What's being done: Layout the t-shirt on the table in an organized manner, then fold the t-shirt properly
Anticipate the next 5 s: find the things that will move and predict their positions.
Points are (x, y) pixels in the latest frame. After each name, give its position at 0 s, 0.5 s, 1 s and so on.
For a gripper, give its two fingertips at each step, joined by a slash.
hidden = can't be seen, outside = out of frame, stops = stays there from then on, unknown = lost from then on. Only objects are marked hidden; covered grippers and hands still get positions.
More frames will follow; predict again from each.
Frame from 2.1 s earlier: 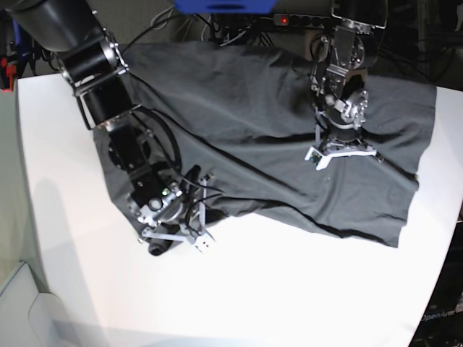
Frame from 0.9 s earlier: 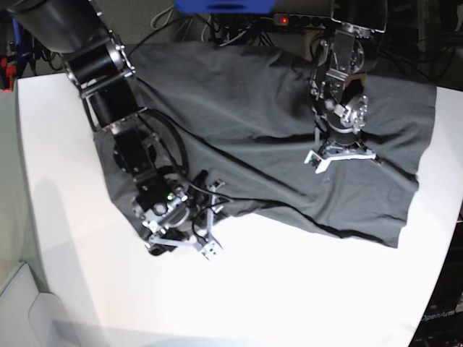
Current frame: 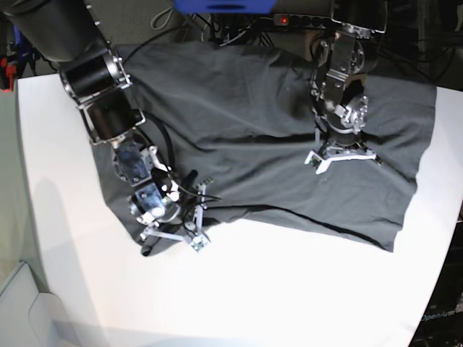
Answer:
dark grey t-shirt: (260, 140) (259, 142) (256, 149) (255, 151) (255, 152) (254, 152) (252, 153) stops
robot's left gripper: (338, 143)/(337, 143) (338, 144)/(338, 143) (338, 144)/(338, 144) (338, 145)/(337, 145) (349, 184)/(349, 184) (368, 195)/(368, 195) (364, 199)/(364, 199) (357, 213)/(357, 213) (371, 222)/(371, 222) (390, 194)/(389, 194) (386, 194)/(386, 194)
robot's right gripper: (197, 209)/(186, 218) (193, 242)/(192, 243) (204, 295)/(189, 302) (171, 274)/(156, 281) (168, 240)/(166, 241) (171, 236)/(170, 237) (130, 234)/(129, 235) (102, 231)/(101, 232) (140, 247)/(139, 248) (161, 250)/(160, 250) (151, 232)/(150, 232)

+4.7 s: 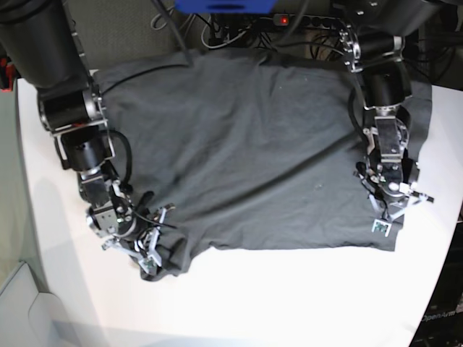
dark grey t-shirt: (251, 154) (250, 155) (249, 156) (248, 158) (249, 159) (253, 169) (241, 181) (230, 185) stops
robot's left gripper: (390, 196)/(390, 196) (379, 193)/(379, 193) (362, 223)/(362, 223) (398, 208)/(398, 208) (382, 162)/(382, 162) (380, 165)/(380, 165) (366, 187)/(366, 187) (373, 217)/(373, 217) (274, 197)/(273, 197) (227, 176)/(227, 176) (237, 173)/(236, 172)
robot's right gripper: (159, 237)/(158, 237) (149, 233)/(148, 233) (120, 273)/(119, 273) (122, 220)/(121, 221) (115, 160)/(114, 160) (112, 192)/(111, 192) (101, 207)/(100, 208) (78, 230)/(77, 230) (46, 185)/(45, 185) (55, 138)/(39, 141) (67, 120)/(51, 121)

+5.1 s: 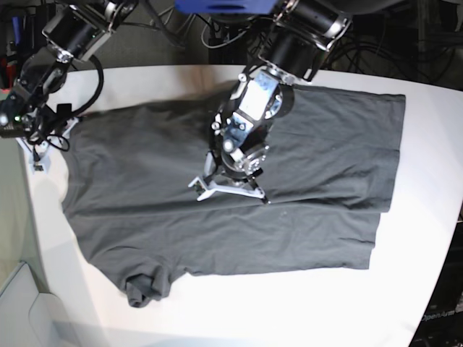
dark grey t-shirt: (229, 185) (229, 185) (229, 185) (229, 185) (233, 187) (245, 192) (252, 193) (260, 194) (264, 194) stops
robot's left gripper: (237, 172)/(237, 172) (237, 172)/(237, 172) (237, 172)/(237, 172) (237, 172)/(237, 172) (237, 172)/(237, 172) (243, 192)/(243, 191) (305, 197)/(304, 197) (313, 198)/(313, 198) (316, 188)/(316, 188) (318, 174)/(318, 174) (339, 173)/(338, 173)
robot's right gripper: (70, 124)/(54, 124) (81, 135)/(51, 134) (87, 129)/(60, 125) (93, 134)/(68, 130) (99, 146)/(97, 146) (106, 192)/(103, 193) (131, 211)/(129, 213) (202, 189)/(200, 191) (228, 212)/(226, 214) (248, 218)/(230, 236) (181, 217)/(158, 228)

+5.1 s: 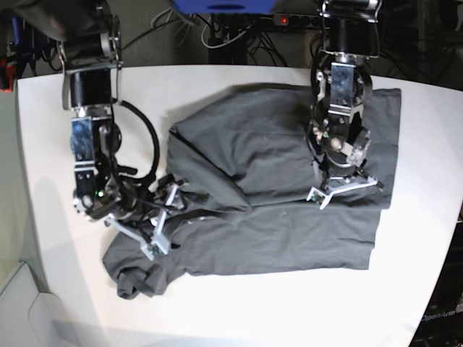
dark grey t-shirt: (265, 194) (265, 194) (265, 194) (264, 194) (261, 194) (252, 194) (249, 193) stops
robot's right gripper: (184, 205)/(160, 217) (196, 194)/(173, 204) (195, 194)/(179, 201) (188, 200)/(188, 200) (150, 205)/(149, 206) (84, 176)/(83, 177) (90, 146)/(89, 147) (98, 174)/(97, 174) (150, 187)/(140, 193) (85, 169)/(73, 172) (113, 121)/(91, 126)

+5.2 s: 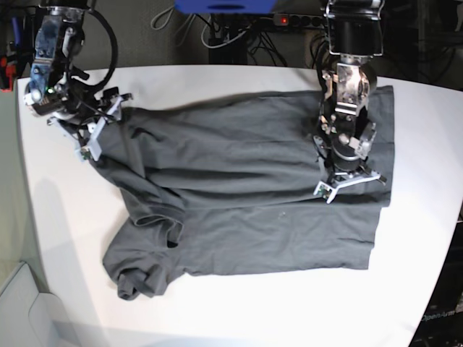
dark grey t-shirt: (248, 189) (249, 191) (255, 193) (262, 195) (265, 196) (265, 196) (265, 196) (264, 196) (263, 195) (249, 187) (240, 180)
robot's right gripper: (122, 119)/(100, 125) (124, 129)/(115, 131) (143, 165)/(142, 166) (211, 186)/(210, 189) (226, 190)/(214, 215) (205, 169)/(187, 189) (206, 175)/(188, 193) (197, 186)/(191, 192) (161, 192)/(160, 193) (103, 135)/(101, 136) (88, 78)/(86, 79)

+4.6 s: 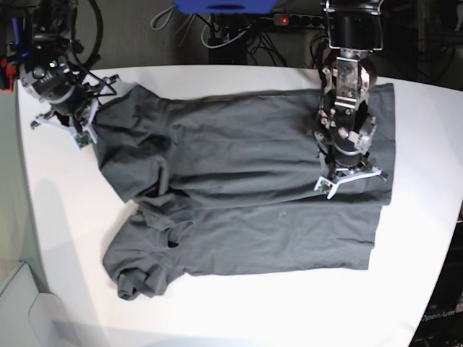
dark grey t-shirt: (245, 185) (239, 179) (236, 176) (236, 176) (237, 176) (239, 176) (239, 176) (238, 176) (232, 175) (228, 175) (223, 175)
robot's right gripper: (96, 122)/(94, 123) (88, 71)/(87, 72) (89, 66)/(88, 66) (99, 60)/(79, 68) (68, 108)/(40, 115) (131, 188)/(105, 206) (162, 187)/(139, 206) (150, 195)/(147, 197) (79, 199)/(76, 200) (59, 171)/(57, 171) (48, 186)/(37, 191)

